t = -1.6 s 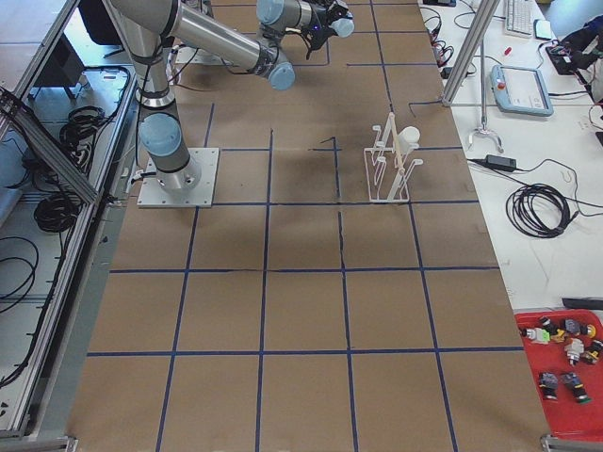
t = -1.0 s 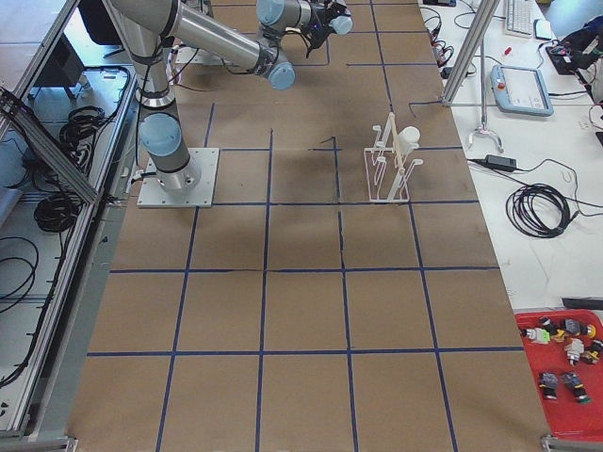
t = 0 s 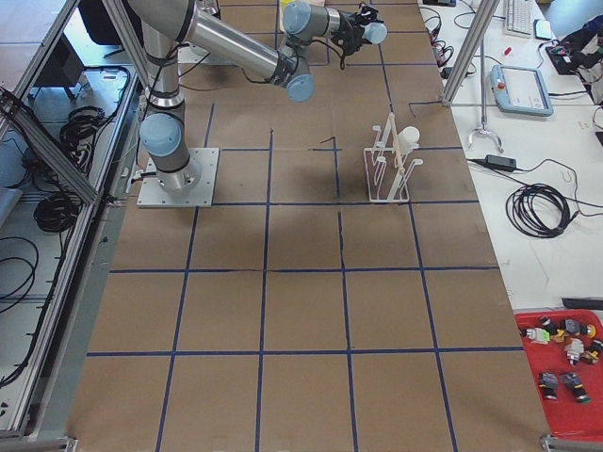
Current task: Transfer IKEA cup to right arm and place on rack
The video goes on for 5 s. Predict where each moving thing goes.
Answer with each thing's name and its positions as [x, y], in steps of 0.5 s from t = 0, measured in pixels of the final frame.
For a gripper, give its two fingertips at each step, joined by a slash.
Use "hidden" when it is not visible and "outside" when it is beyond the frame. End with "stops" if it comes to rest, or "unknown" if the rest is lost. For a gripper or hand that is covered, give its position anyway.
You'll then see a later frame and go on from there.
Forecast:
light blue cup: [375, 33] [390, 55] [404, 78] [418, 108] [430, 136] [430, 147] [427, 151] [423, 156] [420, 160] [417, 165] [415, 169]
robot's right gripper: [380, 23]/[370, 41] [400, 43]/[394, 65] [411, 75]/[410, 96] [423, 105]/[426, 123] [434, 126]/[437, 143] [436, 137]/[439, 154] [434, 141]/[436, 158] [428, 145]/[430, 162] [426, 142]/[428, 165] [430, 129]/[433, 153] [420, 101]/[424, 125]

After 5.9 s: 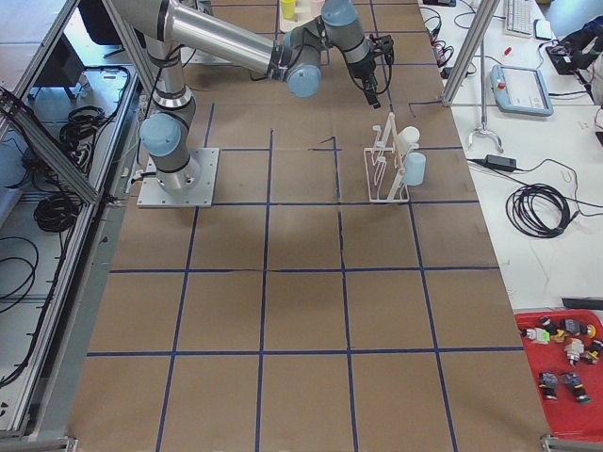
robot's right gripper: [373, 86]/[376, 106] [343, 76]/[343, 96] [324, 62]/[324, 81] [323, 53]/[324, 71] [319, 54]/[319, 73] [314, 57]/[315, 76] stops

